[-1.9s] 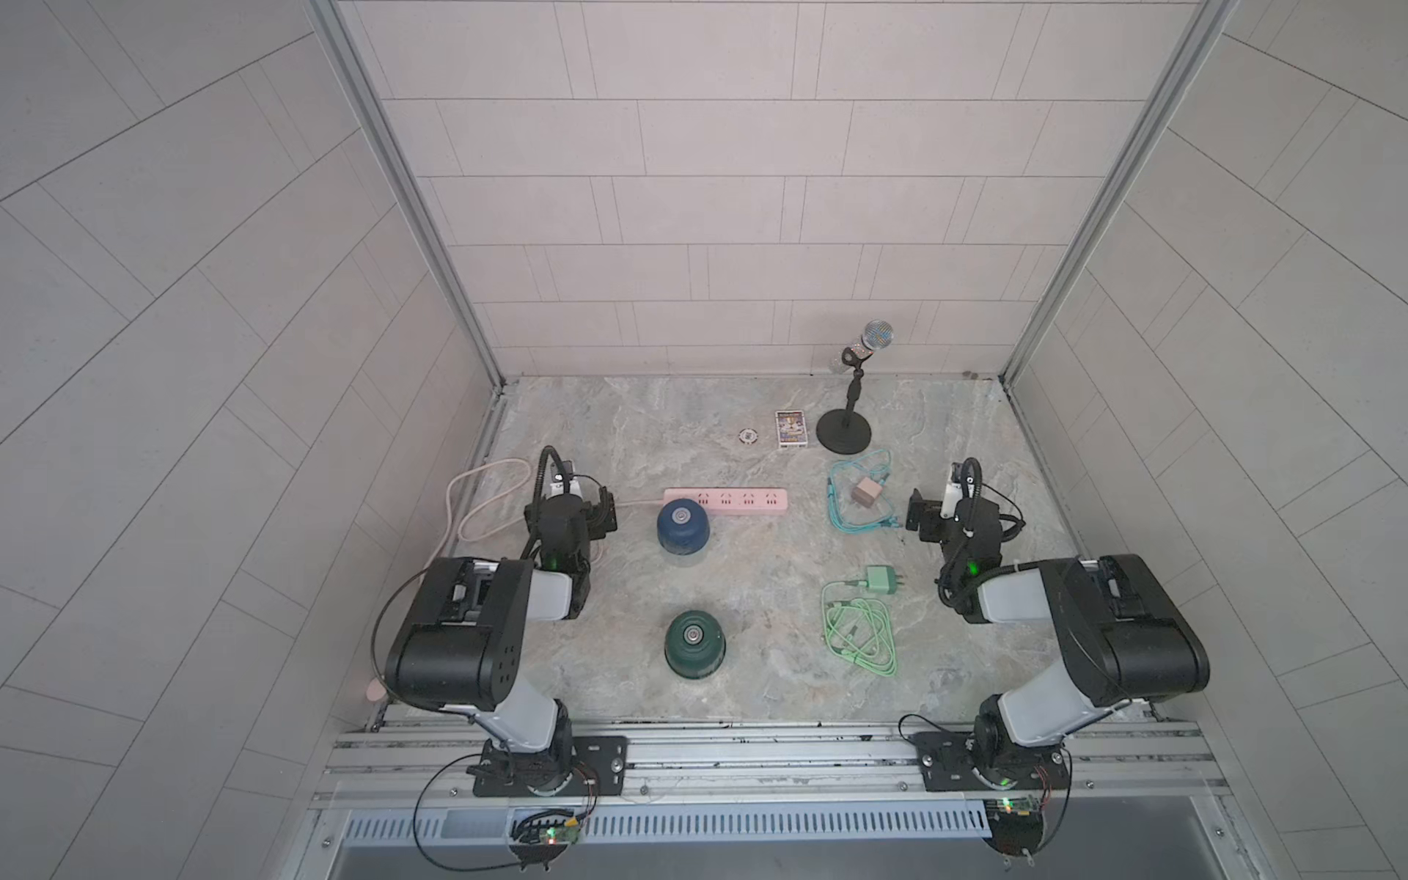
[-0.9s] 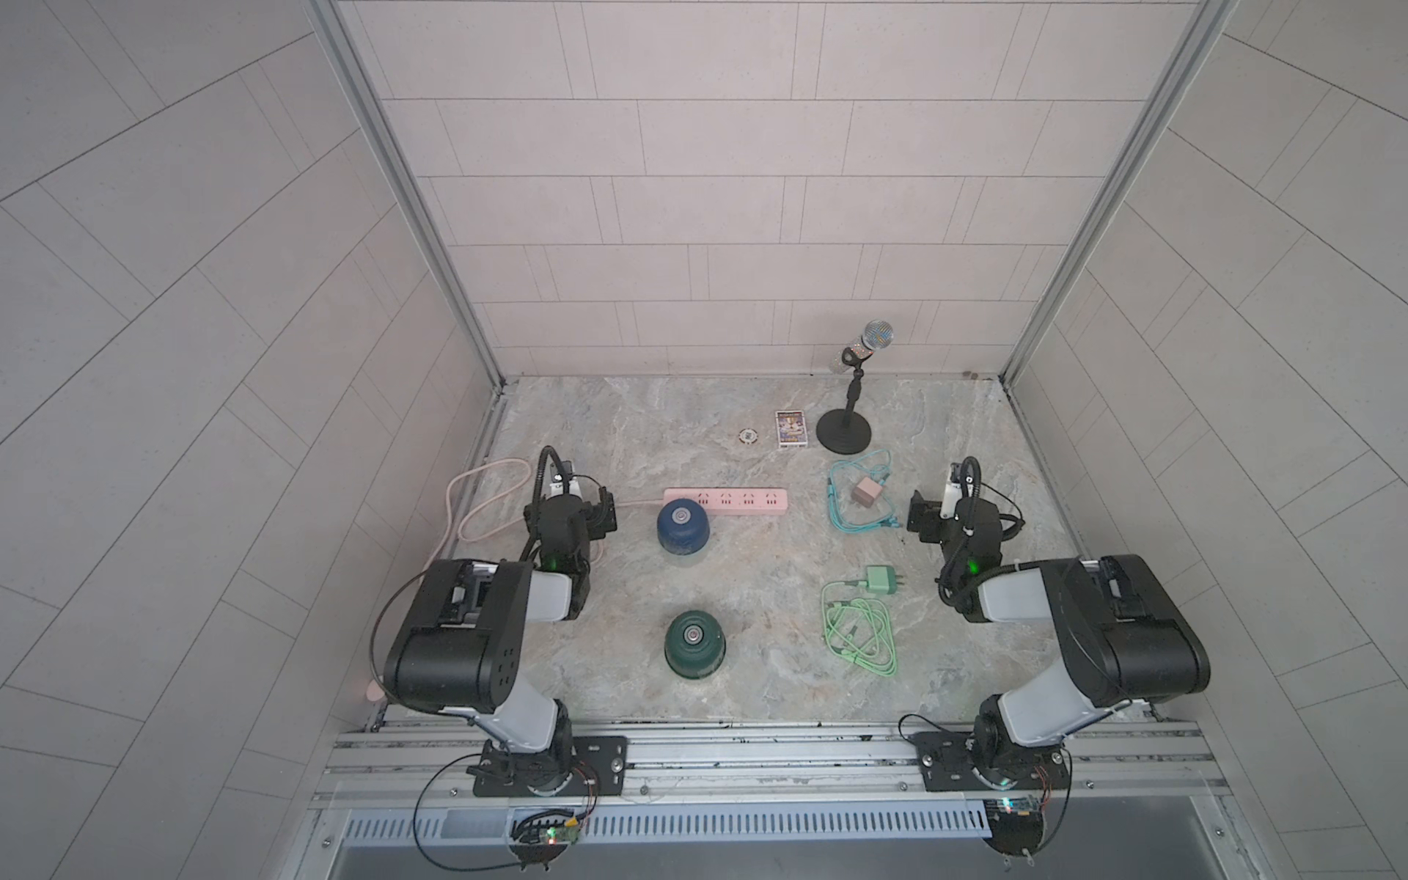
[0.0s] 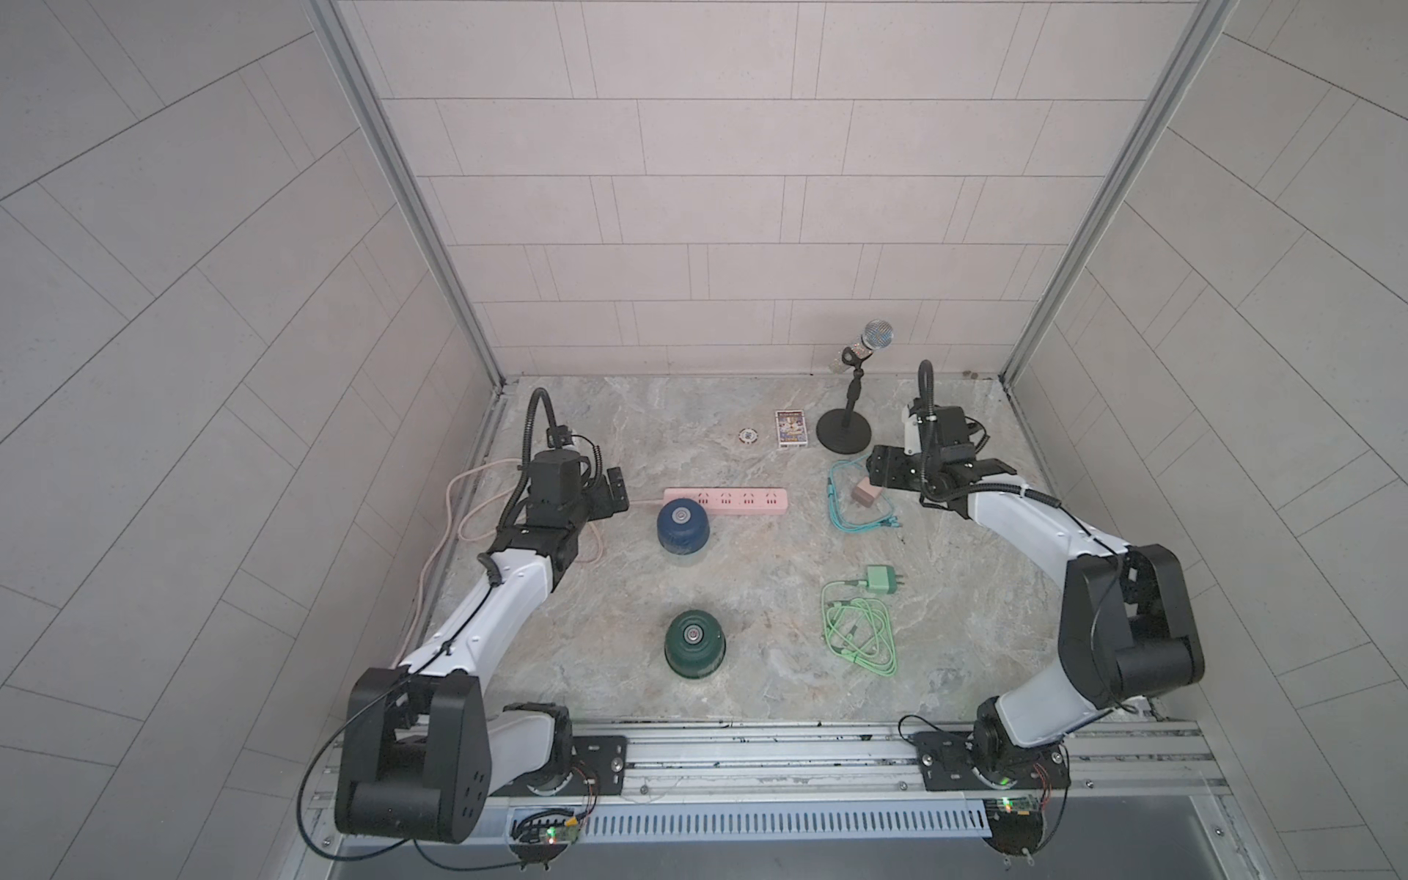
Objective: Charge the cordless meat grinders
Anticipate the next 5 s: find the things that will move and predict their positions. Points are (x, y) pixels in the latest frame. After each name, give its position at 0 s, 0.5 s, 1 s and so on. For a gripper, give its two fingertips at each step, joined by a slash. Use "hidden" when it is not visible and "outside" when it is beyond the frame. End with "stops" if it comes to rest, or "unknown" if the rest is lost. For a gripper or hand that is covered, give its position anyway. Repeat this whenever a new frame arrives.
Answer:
pink charger plug: (867, 491) hidden hidden hidden hidden (829, 484) (812, 475) (802, 473) stops
teal charging cable: (858, 497) (858, 497) (858, 499) (849, 502) (840, 504) (828, 510) stops
left gripper: (572, 469)/(618, 466) (576, 473)/(623, 471) (576, 473)/(623, 471) (592, 459)/(634, 462) (607, 444)/(645, 453) (710, 432)/(733, 457) (760, 429)/(784, 459) (780, 431)/(803, 457) (790, 444)/(808, 460) (794, 463)/(804, 470) (792, 466)/(799, 473)
right gripper: (871, 453)/(917, 455) (843, 488)/(891, 504) (838, 488)/(878, 504) (845, 496)/(875, 497) (851, 504)/(871, 491) (822, 498)/(844, 482) (805, 492)/(827, 475) (796, 489)/(818, 471) stops

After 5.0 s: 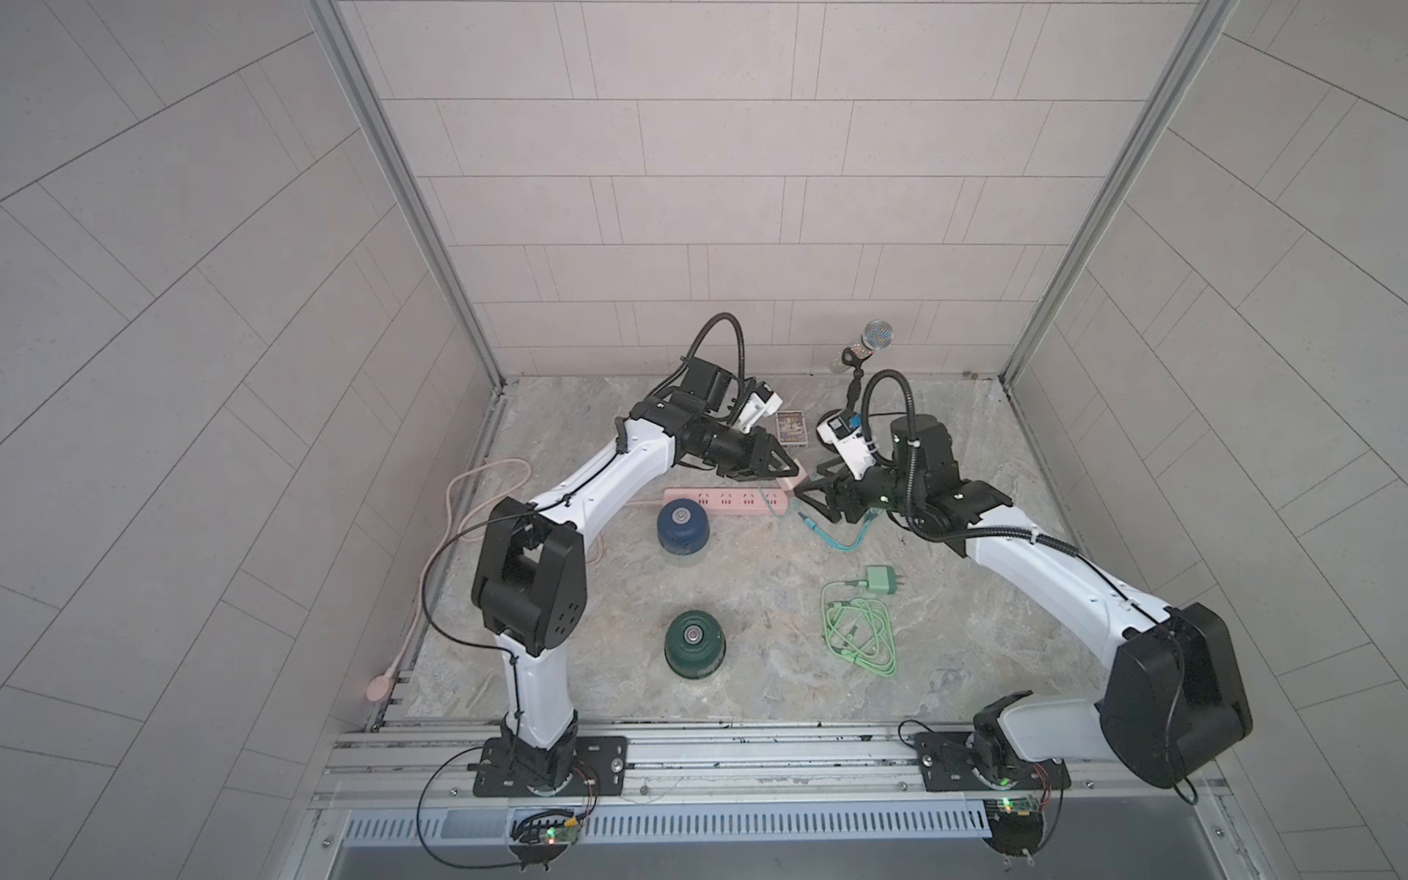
pink charger plug: (792, 475) (766, 485) (745, 495) (740, 501) (737, 504) (735, 502) (727, 483) (724, 486) stops
left gripper: (792, 466)/(799, 473) (764, 475)/(773, 478) (741, 491)/(752, 487) (736, 498)/(748, 492) (733, 502)/(746, 495) (731, 500)/(744, 495) (720, 485)/(733, 481) (718, 488)/(733, 485) stops
right gripper: (794, 493)/(821, 464) (811, 464)/(827, 449) (782, 471)/(795, 455) (760, 468)/(773, 451) (740, 464)/(752, 449) (743, 462)/(754, 449) (785, 452)/(794, 443) (811, 463)/(820, 454) stops

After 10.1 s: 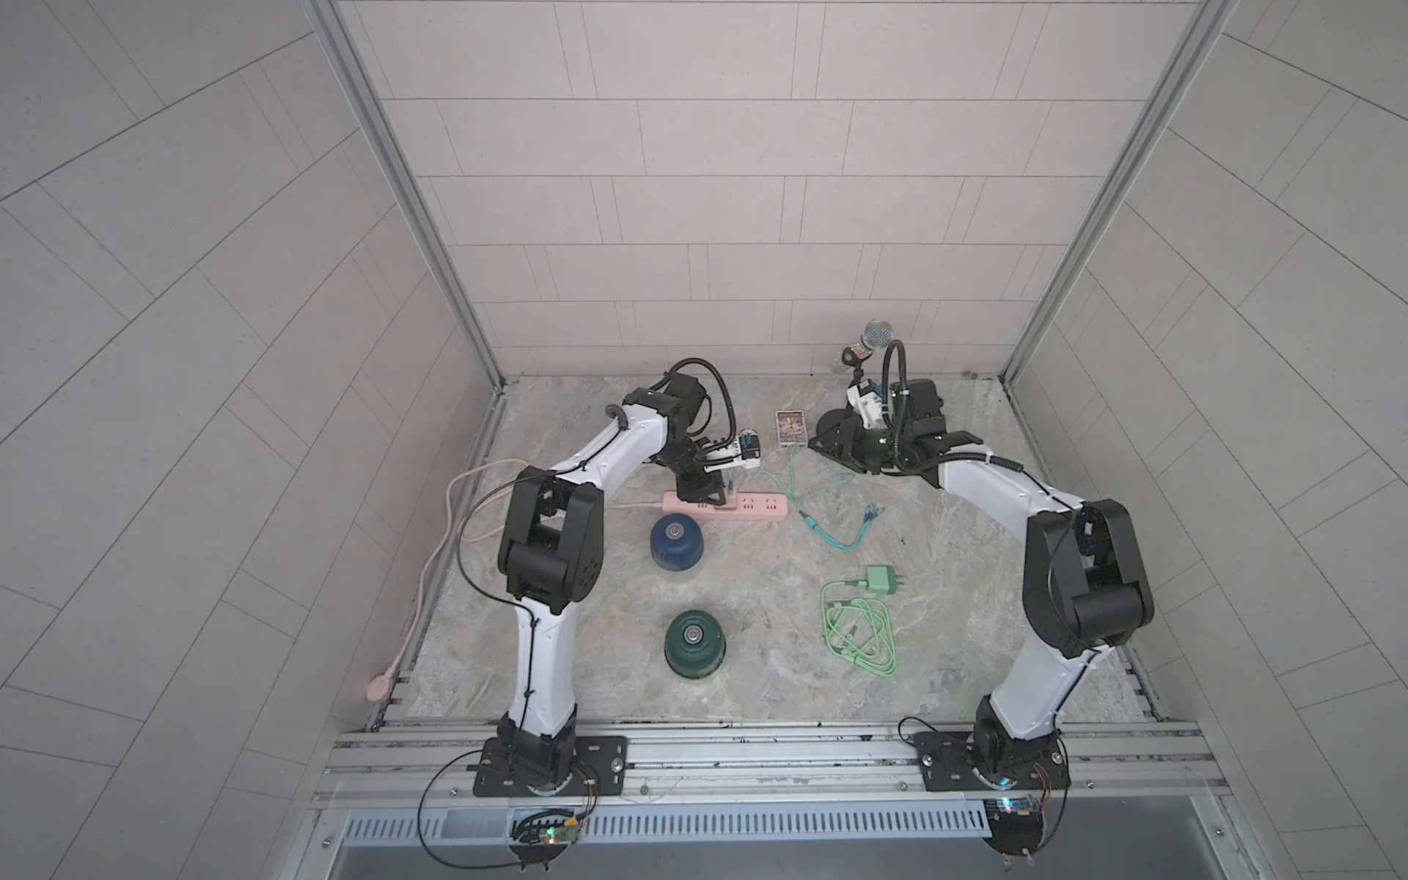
left gripper: (711, 502)/(726, 502) (692, 475)/(702, 472) (701, 476)/(709, 472) (715, 495)/(722, 493) (717, 493)/(724, 491) (717, 493)/(724, 491) (719, 498)/(725, 495) (719, 495)/(725, 493) (716, 475)/(723, 472) (712, 467)/(719, 463) (708, 468)/(714, 464)
right gripper: (805, 444)/(812, 440) (778, 465)/(783, 459) (752, 491)/(755, 486) (735, 493)/(737, 488) (730, 486)/(733, 482) (730, 486)/(733, 482) (732, 491)/(734, 487) (735, 492)/(737, 487) (747, 486)/(750, 482) (777, 490)/(782, 487) (819, 500)/(830, 502)

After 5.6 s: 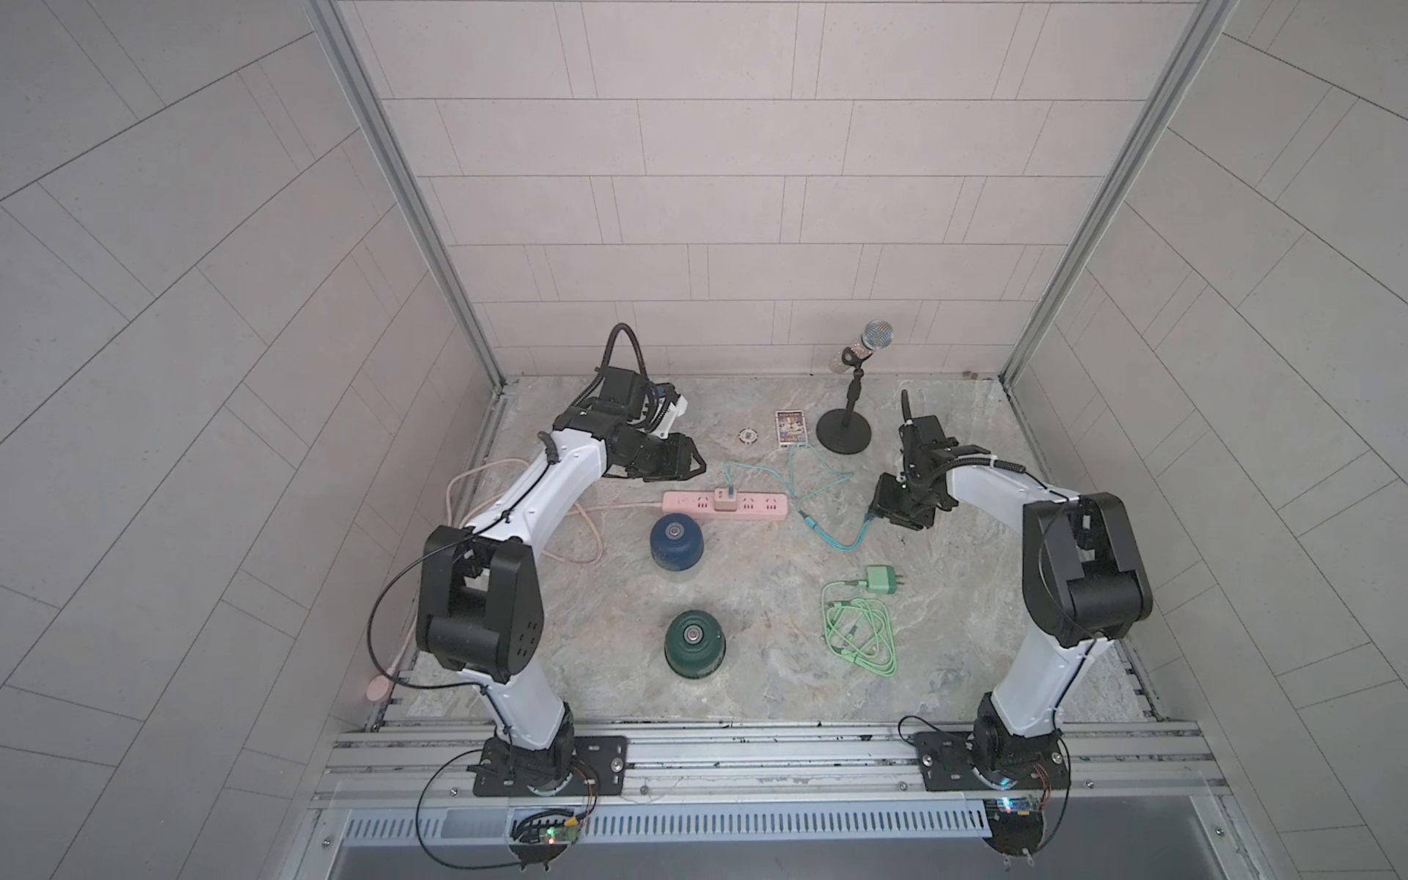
teal charging cable: (814, 508) (814, 508) (821, 513) (805, 502) (783, 502) (761, 495) (763, 493) (763, 493) (760, 492) (750, 486) (748, 490)
left gripper: (702, 469)/(708, 466) (702, 469)/(708, 466) (702, 469)/(708, 466) (707, 454)/(714, 455) (724, 438)/(728, 440) (749, 461)/(753, 467) (761, 459)/(766, 468) (761, 457)/(765, 463) (760, 451)/(762, 455) (750, 431)/(752, 436) (752, 436)/(754, 441)
right gripper: (869, 513)/(887, 519) (867, 504)/(878, 511) (862, 499)/(869, 504) (837, 472)/(841, 467) (785, 453)/(788, 449) (756, 451)/(757, 447) (748, 444)/(748, 440) (748, 445)/(749, 440) (757, 451)/(760, 444) (746, 482)/(752, 475) (739, 470)/(744, 463)

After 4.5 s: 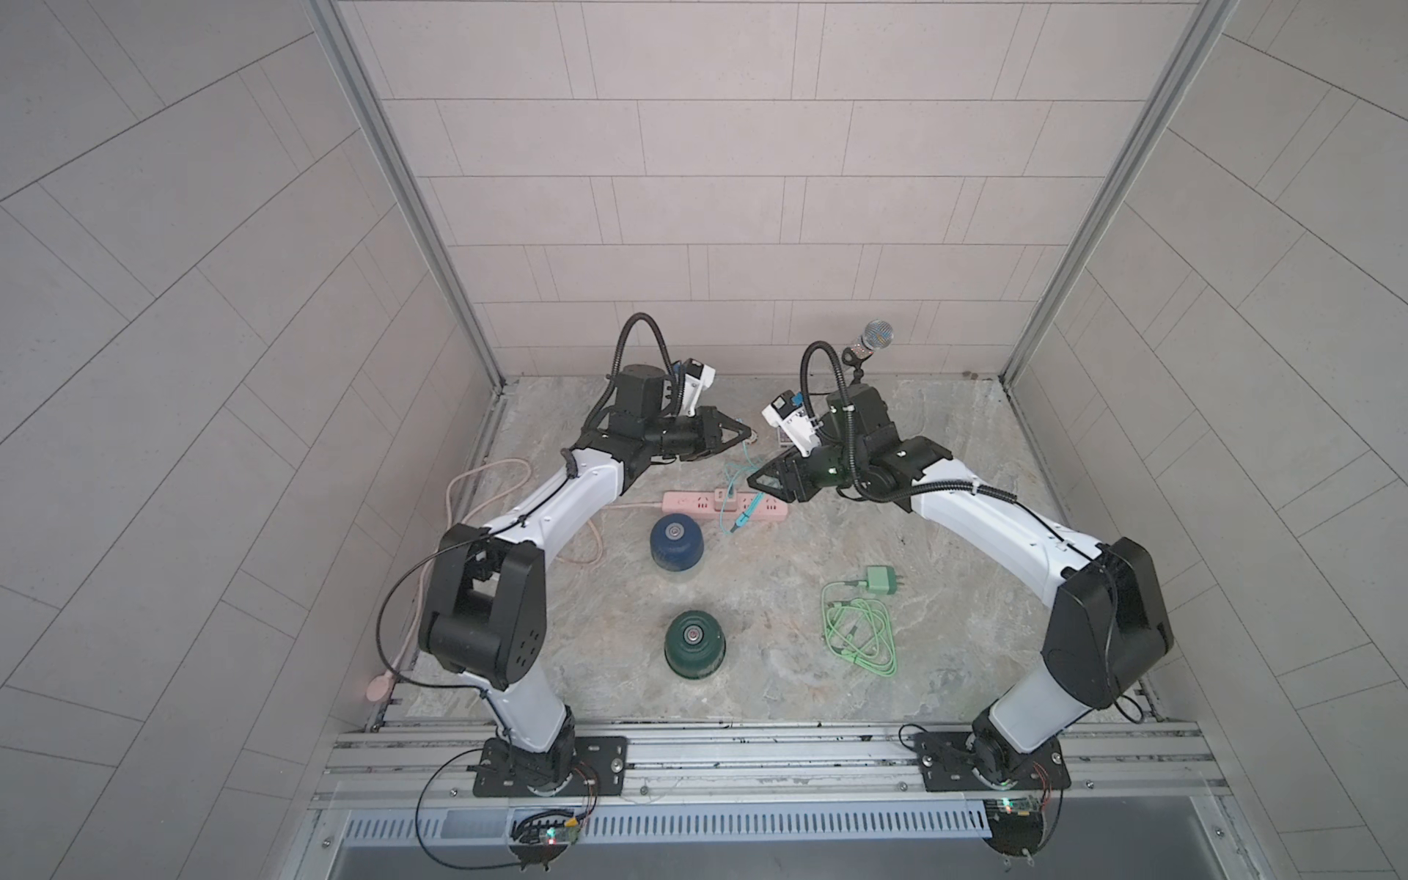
teal charging cable: (750, 486) (748, 490) (746, 497) (755, 507) (754, 513) stops
left gripper: (750, 431)/(752, 436) (752, 436)/(754, 441) (744, 441)/(746, 445) (727, 438)/(729, 442) (734, 449)/(734, 453) (739, 459)/(739, 464) (733, 469)/(733, 473) stops
right gripper: (746, 482)/(752, 475) (739, 470)/(744, 463) (738, 474)/(742, 467) (741, 497)/(745, 490) (739, 503)/(743, 497) (739, 501)/(741, 495) (734, 501)/(737, 494) (721, 504)/(726, 495) (719, 496)/(724, 489) stops

